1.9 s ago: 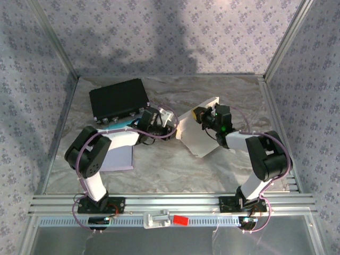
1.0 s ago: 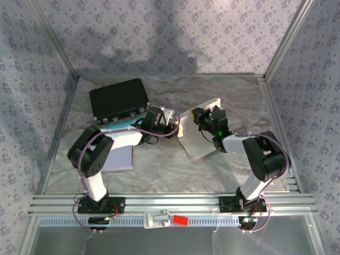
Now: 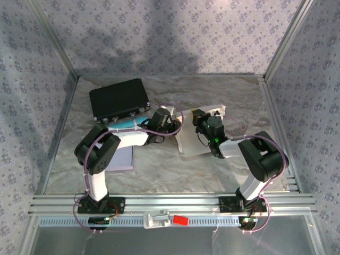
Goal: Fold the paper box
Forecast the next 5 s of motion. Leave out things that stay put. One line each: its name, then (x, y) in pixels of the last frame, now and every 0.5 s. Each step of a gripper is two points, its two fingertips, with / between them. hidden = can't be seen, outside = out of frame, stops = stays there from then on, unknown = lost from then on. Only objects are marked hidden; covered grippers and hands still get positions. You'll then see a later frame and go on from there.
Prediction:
white paper box: (200, 130) (199, 130) (196, 129) (190, 128) (188, 131) (188, 133) (188, 135) stops
robot's left gripper: (175, 124)/(179, 125) (177, 119)/(179, 119) (179, 117)/(179, 117) (169, 123)/(169, 123) (162, 129)/(162, 129) stops
robot's right gripper: (192, 111)/(192, 111) (194, 110)/(194, 111) (194, 108)/(194, 108) (208, 93)/(209, 104) (204, 95)/(210, 103) (200, 102)/(207, 107) (199, 105)/(206, 109) (205, 106)/(212, 112) (205, 109)/(210, 117) (205, 110)/(208, 115) (204, 111)/(206, 114)

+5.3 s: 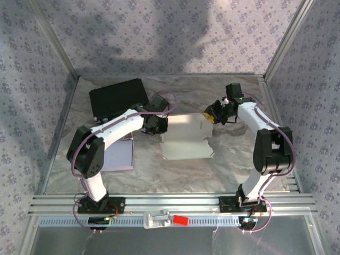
white paper box: (187, 137) (189, 134) (191, 121) (189, 118) (188, 115) (187, 113) stops
robot's left gripper: (162, 131)/(162, 131) (163, 129)/(163, 129) (165, 119)/(165, 119) (168, 108)/(168, 108) stops
robot's right gripper: (205, 115)/(207, 118) (199, 118)/(203, 123) (224, 98)/(228, 101) (220, 92)/(223, 94) (213, 91)/(215, 93) (208, 95)/(211, 96) (205, 99)/(210, 98) (205, 104)/(211, 104) (210, 103)/(214, 104) (211, 95)/(215, 97) (207, 99)/(212, 99)

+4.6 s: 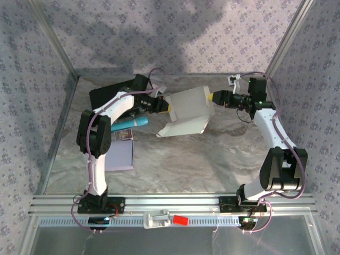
white paper box: (187, 112) (186, 113) (186, 111) (186, 109) (188, 109) (189, 109) (193, 112) (194, 120) (193, 127) (194, 129) (194, 131)
robot's left gripper: (170, 110)/(170, 110) (169, 110)/(169, 110) (169, 109)/(169, 109) (169, 109)/(169, 109) (168, 110)/(168, 110) (169, 111)/(169, 111) (171, 113)/(171, 113) (173, 121)/(173, 121) (172, 130)/(172, 130) stops
robot's right gripper: (210, 96)/(214, 98) (206, 99)/(212, 99) (209, 99)/(215, 100) (206, 99)/(211, 99) (207, 99)/(210, 99) (206, 101)/(210, 100) (208, 102)/(211, 102) (212, 112)/(213, 112) (212, 122)/(212, 122) (210, 121)/(211, 121) (210, 122)/(214, 122)

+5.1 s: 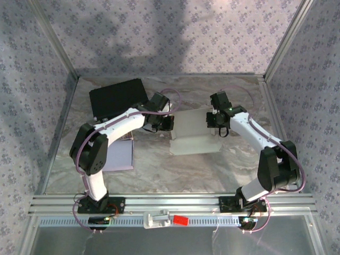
white paper box: (194, 132) (194, 132) (194, 132) (194, 133) (195, 133) (193, 140) (194, 142) (194, 142) (193, 142) (192, 142) (189, 143)
robot's left gripper: (172, 128)/(172, 128) (172, 128)/(172, 128) (170, 128)/(170, 128) (171, 128)/(171, 128) (172, 127)/(172, 127) (172, 133)/(172, 133) (174, 134)/(176, 134) (174, 134)/(176, 134) (175, 134)/(175, 134) (172, 135)/(172, 135) (167, 134)/(172, 134)
robot's right gripper: (212, 122)/(214, 122) (214, 120)/(214, 120) (211, 122)/(211, 122) (210, 118)/(215, 119) (212, 123)/(216, 123) (213, 132)/(213, 132) (214, 138)/(214, 138) (214, 137)/(214, 137) (214, 137)/(214, 137) (212, 137)/(212, 137) (210, 138)/(210, 138)

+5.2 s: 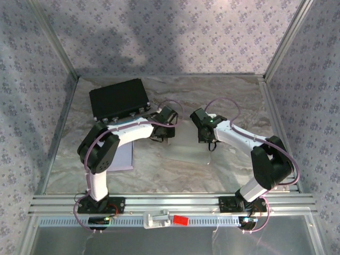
white paper box: (189, 143) (188, 143) (187, 142) (187, 143) (188, 144) (187, 144) (189, 141) (193, 134) (195, 136) (193, 136) (191, 136)
robot's left gripper: (166, 133)/(171, 132) (169, 131)/(171, 131) (169, 132)/(169, 132) (164, 132)/(170, 132) (165, 133)/(171, 133) (168, 134)/(168, 134) (164, 128)/(171, 128) (157, 102)/(159, 102) (162, 131)/(162, 131) (172, 136)/(172, 136) (174, 131)/(174, 131)
robot's right gripper: (210, 137)/(210, 137) (209, 137)/(209, 137) (209, 138)/(209, 138) (208, 138)/(209, 138) (209, 138)/(209, 139) (208, 139)/(208, 139) (210, 141)/(210, 141) (211, 149)/(211, 149) (203, 156)/(203, 156) (195, 154)/(198, 162) (189, 115)/(197, 122)

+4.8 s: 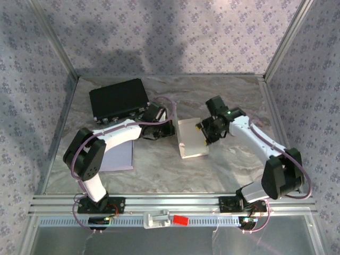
white paper box: (191, 136) (191, 136) (191, 136) (192, 134) (191, 129) (190, 128) (190, 130) (190, 130) (190, 130) (190, 129) (191, 127)
robot's left gripper: (174, 133)/(174, 133) (176, 129)/(176, 129) (176, 129)/(176, 129) (171, 127)/(172, 126) (153, 129)/(155, 129) (149, 139)/(151, 138) (151, 138)/(152, 137) (162, 126)/(165, 126) (161, 122)/(166, 123) (166, 117)/(169, 118) (168, 117)/(168, 117)
robot's right gripper: (199, 131)/(204, 141) (176, 117)/(183, 119) (175, 122)/(180, 123) (184, 117)/(185, 118) (198, 110)/(198, 110) (194, 108)/(194, 108) (195, 106)/(195, 113) (220, 99)/(227, 102) (212, 117)/(220, 115) (208, 110)/(213, 108) (209, 112)/(210, 112)

